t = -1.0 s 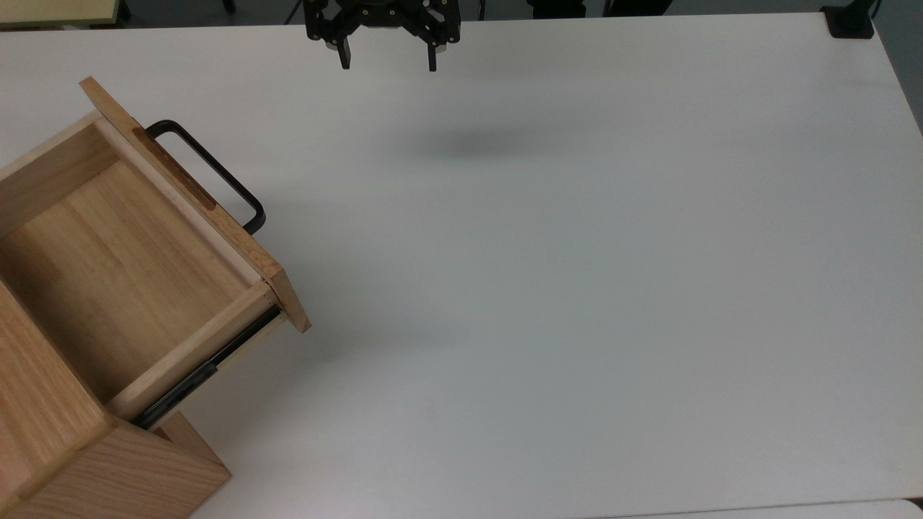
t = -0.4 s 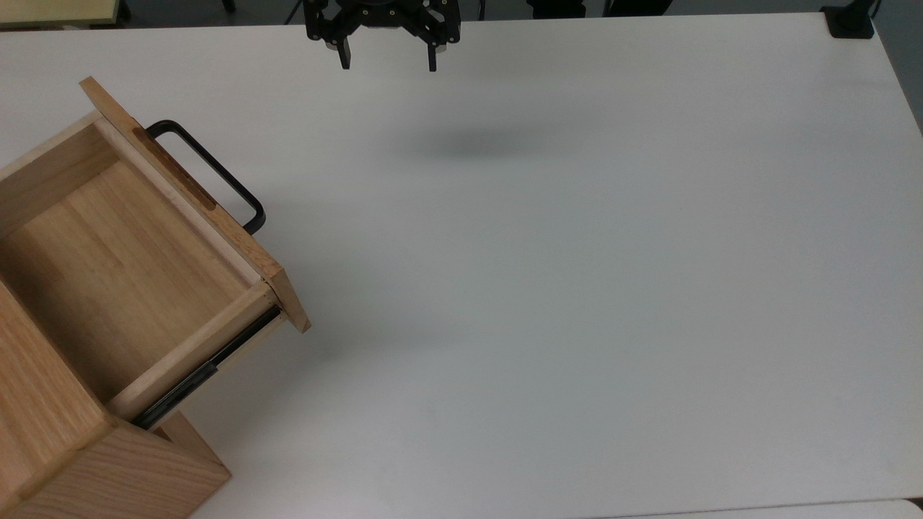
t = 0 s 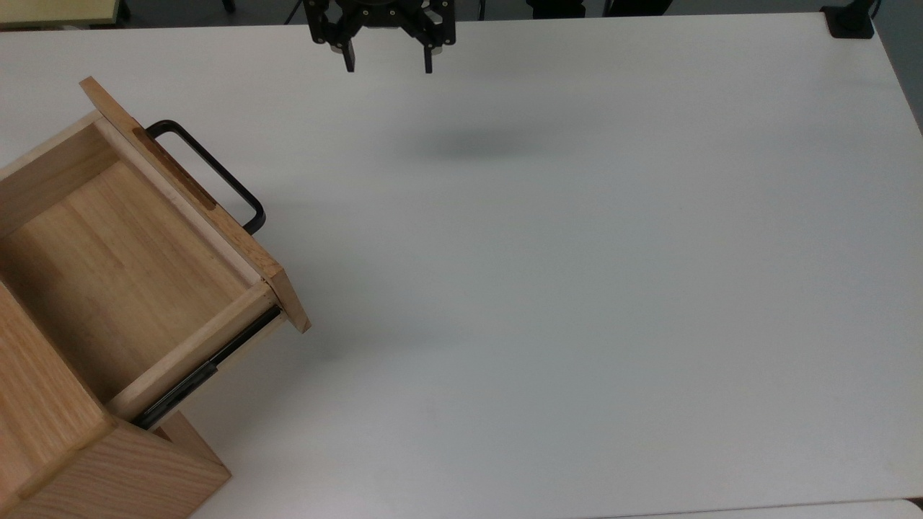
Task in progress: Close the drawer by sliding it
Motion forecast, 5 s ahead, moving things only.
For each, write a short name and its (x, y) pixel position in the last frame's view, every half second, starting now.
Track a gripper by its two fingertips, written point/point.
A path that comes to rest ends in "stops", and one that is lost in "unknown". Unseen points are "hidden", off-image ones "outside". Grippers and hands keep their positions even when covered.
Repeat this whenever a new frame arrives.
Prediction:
wooden drawer with black handle: (133, 254) (133, 254) (133, 254) (133, 254) (132, 255) (98, 292) (61, 350) (50, 365) stops
gripper: (355, 66)/(427, 68) (390, 75)/(394, 75) (383, 96)/(385, 97) (330, 149)/(332, 150) (280, 183)/(283, 185) (197, 238)/(199, 240) (109, 280)/(111, 282) (85, 301)/(85, 302) (107, 299)/(107, 299) (293, 211)/(294, 212) (371, 95)/(374, 96)

